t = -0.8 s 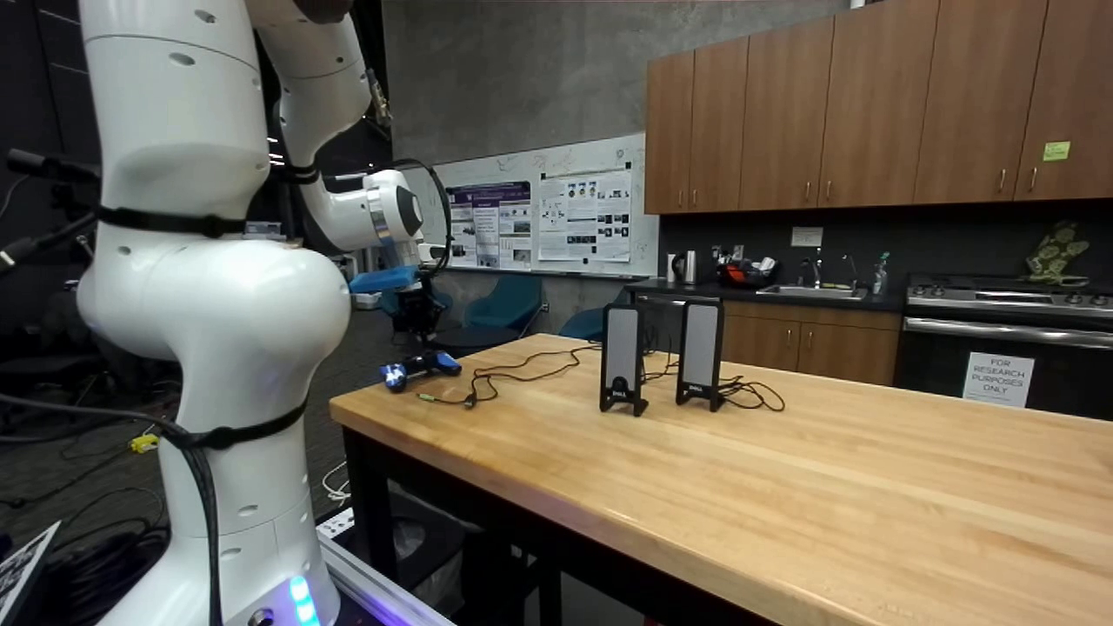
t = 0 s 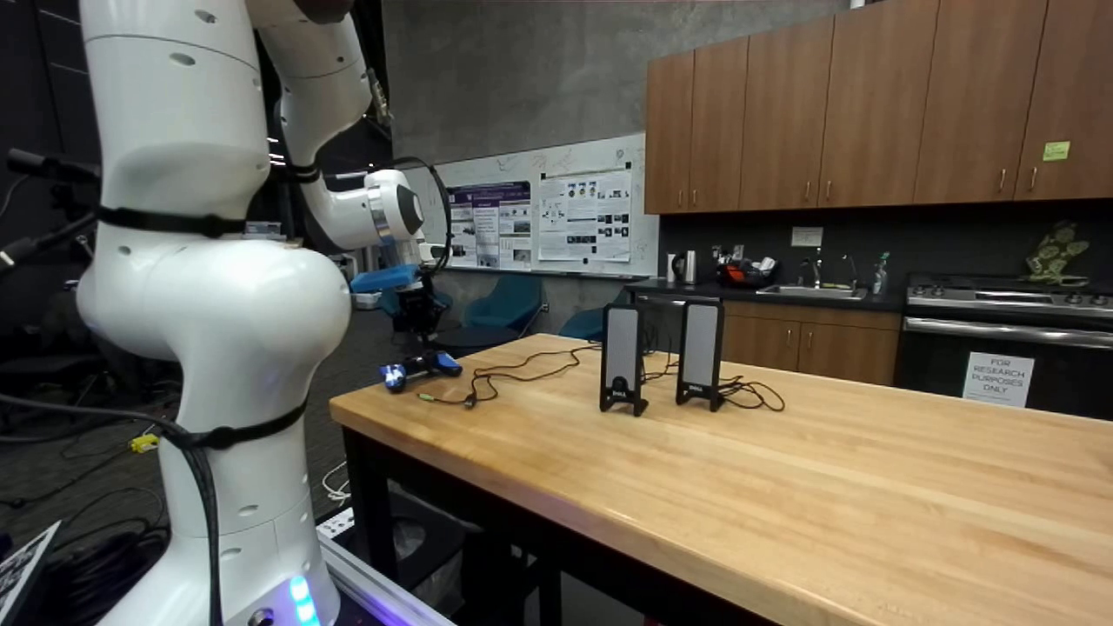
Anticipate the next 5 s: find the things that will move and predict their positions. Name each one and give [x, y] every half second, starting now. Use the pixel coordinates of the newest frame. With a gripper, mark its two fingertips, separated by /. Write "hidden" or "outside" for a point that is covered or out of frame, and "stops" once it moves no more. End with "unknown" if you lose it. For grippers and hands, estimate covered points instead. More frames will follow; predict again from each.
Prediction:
gripper: [432, 351]/[432, 351] [433, 350]/[432, 350] [433, 350]/[432, 350] [434, 351]/[433, 352] [436, 350]/[435, 350] [440, 338]/[438, 338] [433, 334]/[415, 335] [427, 340]/[398, 339] [426, 354]/[398, 350] [426, 366]/[398, 361] [425, 371]/[407, 368]

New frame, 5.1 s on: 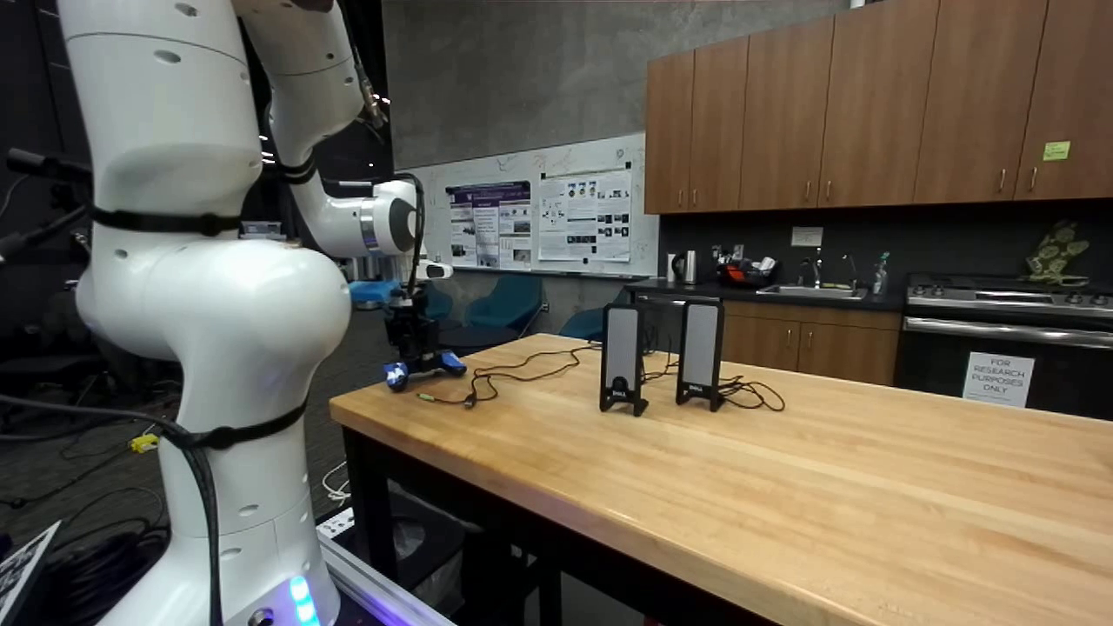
blue and black game controller: [424, 367] [446, 355] [477, 344] [504, 345] [519, 355] [530, 366] [530, 372] [529, 377] stops
gripper: [426, 371]/[408, 367] [444, 360]/[428, 355] [478, 348]/[469, 341] [504, 349]/[504, 340] [518, 363]/[529, 353] [526, 373]/[542, 362] [525, 380]/[539, 369] [523, 382]/[538, 372] [521, 382]/[540, 369] [514, 366]/[533, 351] [505, 340]/[513, 327]

